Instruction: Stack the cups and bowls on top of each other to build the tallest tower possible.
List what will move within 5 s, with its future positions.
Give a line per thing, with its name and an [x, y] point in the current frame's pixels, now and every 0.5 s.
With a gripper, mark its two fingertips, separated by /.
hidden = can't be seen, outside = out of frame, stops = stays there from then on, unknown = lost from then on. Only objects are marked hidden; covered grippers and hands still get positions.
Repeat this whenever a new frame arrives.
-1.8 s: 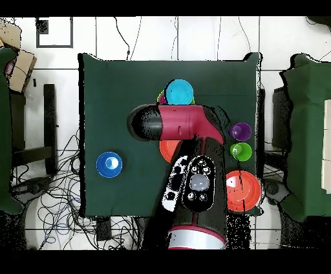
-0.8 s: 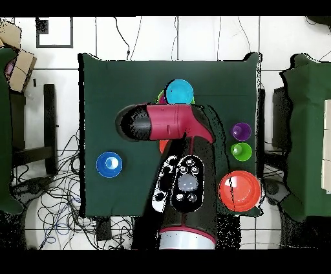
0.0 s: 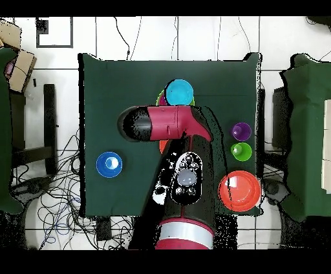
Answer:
red plastic bowl: [180, 144] [180, 144] [180, 144] [180, 144] [180, 144] [180, 144] [180, 144] [180, 144] [180, 144] [177, 149] [176, 150]
gripper: [164, 114]/[173, 118] [168, 110]/[178, 114] [168, 111]/[177, 115] [163, 112]/[173, 116] [163, 112]/[172, 116] [160, 118]/[170, 122] [158, 128]/[168, 131] [163, 135]/[172, 138] [170, 153]/[179, 156] [170, 165]/[179, 167] [167, 165]/[176, 167]

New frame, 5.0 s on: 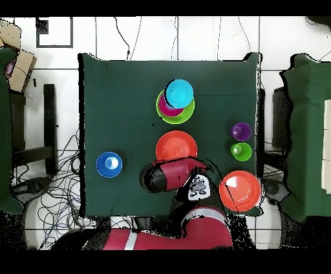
red plastic bowl: [176, 150] [176, 150] [176, 151] [176, 151] [173, 153] [164, 157] [165, 156] [174, 149] [181, 144] [185, 143] [188, 143]
gripper: [167, 165]/[176, 167] [160, 158]/[170, 160] [155, 157]/[164, 159] [152, 158]/[161, 161] [149, 161]/[158, 162] [151, 161]/[160, 163] [151, 161]/[160, 163] [157, 156]/[166, 158] [162, 148]/[171, 151] [165, 146]/[170, 147] [170, 141]/[170, 141]

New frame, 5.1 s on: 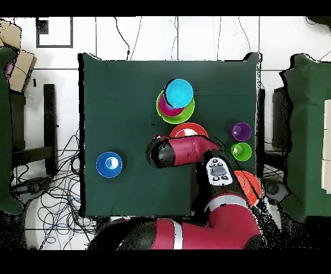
red plastic bowl: [189, 143] [189, 145] [188, 150] [188, 144] [187, 131] [180, 109] [175, 92] [178, 85] [184, 85] stops
gripper: [170, 141]/[170, 141] [171, 143]/[171, 143] [171, 142]/[171, 142] [173, 134]/[173, 134] [172, 122]/[172, 122] [164, 103]/[164, 103] [155, 82]/[155, 82] [160, 76]/[160, 76] [168, 77]/[168, 77] stops

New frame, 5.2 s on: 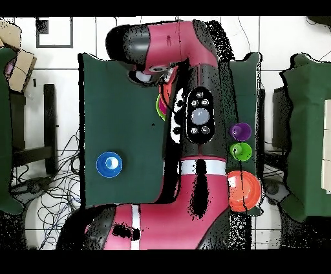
red plastic bowl: [184, 86] [179, 87] [177, 89] [178, 90] [180, 92] [202, 97] [226, 102] stops
gripper: [167, 80]/[167, 80] [162, 80]/[162, 80] [158, 82]/[158, 82] [161, 84]/[161, 84] [159, 85]/[165, 87] [157, 83]/[167, 86] [157, 82]/[167, 86] [157, 82]/[167, 86] [157, 82]/[167, 86] [163, 79]/[173, 83] [182, 75]/[192, 80]

